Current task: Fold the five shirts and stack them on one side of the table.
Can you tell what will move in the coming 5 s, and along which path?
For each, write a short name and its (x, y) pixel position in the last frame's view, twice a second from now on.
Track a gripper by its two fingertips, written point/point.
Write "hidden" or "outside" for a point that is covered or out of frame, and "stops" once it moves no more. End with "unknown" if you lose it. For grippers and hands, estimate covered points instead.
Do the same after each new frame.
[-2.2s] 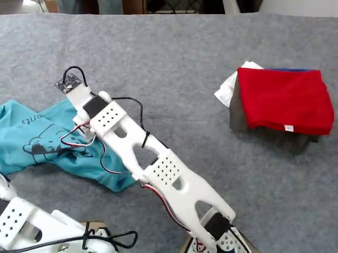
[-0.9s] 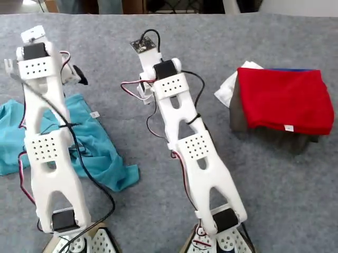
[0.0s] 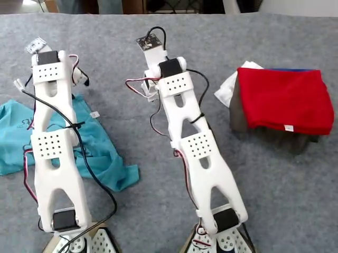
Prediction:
teal printed T-shirt: (61, 141) (61, 141) (61, 141) (60, 140) (44, 137) (35, 136) (28, 136) (27, 136) (27, 135) (28, 136) (32, 139)
left gripper: (87, 86)/(68, 96) (84, 91)/(69, 98) (81, 97)/(71, 99) (68, 91)/(63, 92) outside outside outside outside outside outside outside
right gripper: (157, 98)/(164, 96) (157, 98)/(164, 96) (157, 98)/(164, 96) (157, 98)/(164, 96) (147, 102)/(154, 99) (128, 124)/(135, 120) (107, 149)/(113, 144) (101, 148)/(108, 143) (95, 144)/(103, 139) (95, 148)/(103, 143) (116, 168)/(123, 163)

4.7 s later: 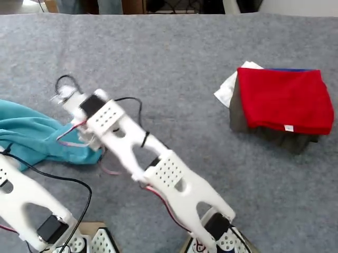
teal printed T-shirt: (29, 136) (35, 141) (41, 142) (44, 142) (44, 142) (45, 142) (48, 142) stops
right gripper: (99, 149)/(106, 143) (127, 181)/(134, 177) (131, 178)/(138, 174) (105, 150)/(113, 145) (108, 155)/(116, 151) (105, 137)/(115, 132) (110, 132)/(117, 128) (112, 123)/(117, 120) (111, 122)/(116, 119) (109, 123)/(114, 120) (107, 124)/(112, 121)

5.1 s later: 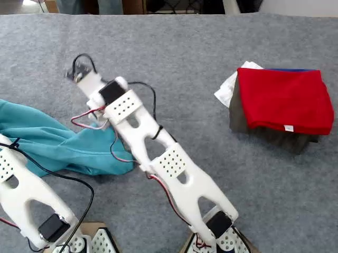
teal printed T-shirt: (50, 142) (55, 140) (55, 140) (55, 140) (55, 140) (55, 140) (55, 140) (53, 124) (51, 107) (84, 106) (138, 116)
right gripper: (107, 124)/(112, 121) (112, 110)/(117, 106) (114, 109)/(120, 105) (115, 115)/(123, 111) (114, 110)/(121, 105) (109, 120)/(116, 116) (110, 119)/(114, 116) (110, 89)/(115, 86) (110, 59)/(115, 56) (160, 30)/(168, 28) (244, 1)/(257, 0)

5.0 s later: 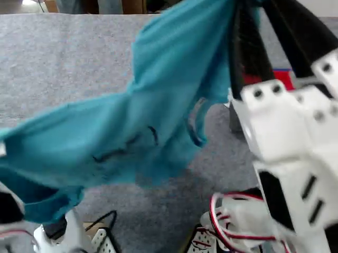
teal printed T-shirt: (138, 116) (177, 138) (177, 150) (120, 136) (112, 108) (108, 97) (113, 113) (111, 121) (111, 123) stops
left gripper: outside (1, 175)/(0, 179) (1, 176)/(0, 180) (24, 113)/(21, 115) (26, 71)/(23, 73) (23, 65)/(20, 67) (35, 97)/(32, 99) (42, 126)/(39, 129) (42, 144)/(39, 147) (43, 148)/(39, 150) (45, 151)/(40, 153)
right gripper: (244, 1)/(257, 0) (289, 49)/(315, 41) (294, 76)/(318, 69) (138, 11)/(147, 8) (124, 7)/(129, 4) (130, 16)/(136, 14) (143, 55)/(148, 53) (150, 100)/(155, 97) (162, 120)/(167, 117) (168, 132)/(173, 129) (174, 144)/(179, 141)

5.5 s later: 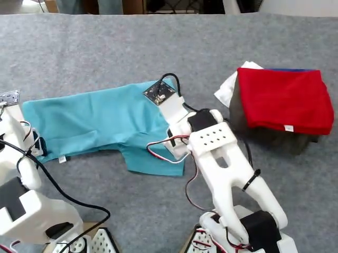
left gripper: (46, 154)/(40, 156) (32, 151)/(23, 148) (18, 142)/(9, 137) (15, 142)/(6, 138) (15, 143)/(5, 139) (19, 136)/(9, 133) (35, 107)/(27, 109) (41, 113)/(33, 114) (22, 104)/(14, 106) (16, 104)/(9, 106) (17, 108)/(9, 109)
right gripper: (180, 156)/(185, 153) (175, 160)/(184, 156) (176, 149)/(187, 144) (162, 149)/(172, 143) (150, 154)/(160, 148) (162, 153)/(171, 147) (170, 108)/(180, 104) (172, 96)/(180, 93) (174, 79)/(182, 76) (178, 83)/(186, 80) (182, 92)/(190, 90)

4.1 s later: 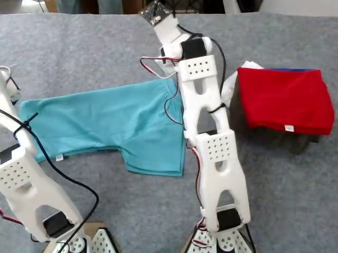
left gripper: (16, 101)/(8, 103) (16, 105)/(9, 106) (17, 111)/(10, 112) (25, 131)/(18, 133) (51, 151)/(43, 153) (51, 151)/(44, 153) (51, 151)/(44, 154) (52, 153)/(44, 155) (46, 165)/(39, 167) (43, 173)/(35, 175) (43, 174)/(36, 176)
right gripper: (174, 76)/(183, 73) (178, 85)/(187, 82) (178, 94)/(187, 92) (168, 107)/(177, 104) (183, 117)/(190, 114) (183, 122)/(191, 118) (180, 127)/(189, 123) (174, 133)/(183, 129) (154, 152)/(163, 145) (139, 166)/(147, 158) (137, 168)/(144, 162)

